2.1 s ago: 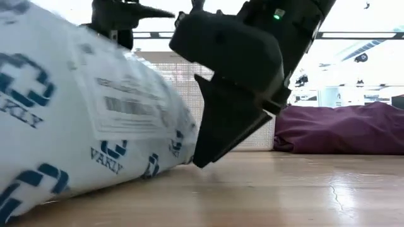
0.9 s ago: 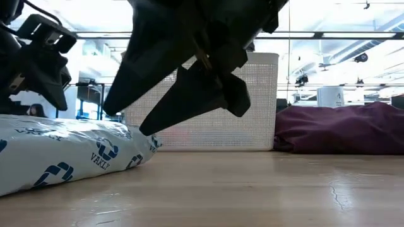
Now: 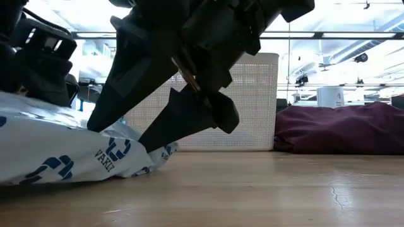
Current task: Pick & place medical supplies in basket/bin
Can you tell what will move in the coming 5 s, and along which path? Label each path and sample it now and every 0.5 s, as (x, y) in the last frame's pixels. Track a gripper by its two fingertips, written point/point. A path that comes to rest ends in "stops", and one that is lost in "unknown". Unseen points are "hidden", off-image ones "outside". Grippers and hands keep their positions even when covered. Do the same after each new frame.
white Vakly plastic package: (73, 144) (73, 127) (63, 119) (60, 130) (66, 84) (87, 28) (150, 11) (169, 58) (188, 105) (196, 124) (196, 124)
robot's left gripper: (39, 163)/(66, 124) (62, 142)/(87, 94) (88, 121)/(107, 73) (73, 148)/(98, 95) (74, 138)/(89, 100) (116, 30)/outside (158, 0)/outside (176, 40)/(188, 26) (162, 4)/outside outside outside
robot's right gripper: (96, 144)/(136, 161) (100, 147)/(138, 162) (112, 160)/(147, 170) (111, 158)/(146, 168) (124, 168)/(160, 175) (224, 164)/(242, 159) (278, 140)/(294, 143) (271, 132)/(289, 140) (256, 127)/(273, 135) (237, 7)/(245, 30) outside

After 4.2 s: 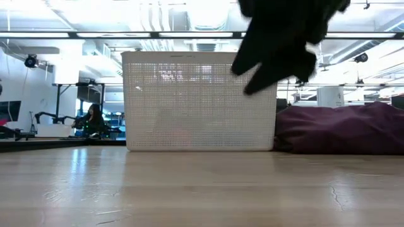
robot's left gripper: outside outside outside outside (92, 9)/outside (91, 19)/outside (94, 42)/(76, 22) (99, 34)/(85, 14) (100, 48)/(88, 29) (106, 65)/(95, 49) (108, 73)/(98, 56)
robot's right gripper: (232, 85)/(245, 102) outside outside outside (307, 7)/(298, 28) (309, 7)/(298, 27) (308, 29)/(297, 45) (320, 20)/(306, 37) (321, 29)/(311, 44) (321, 36)/(311, 50) (320, 39)/(310, 53)

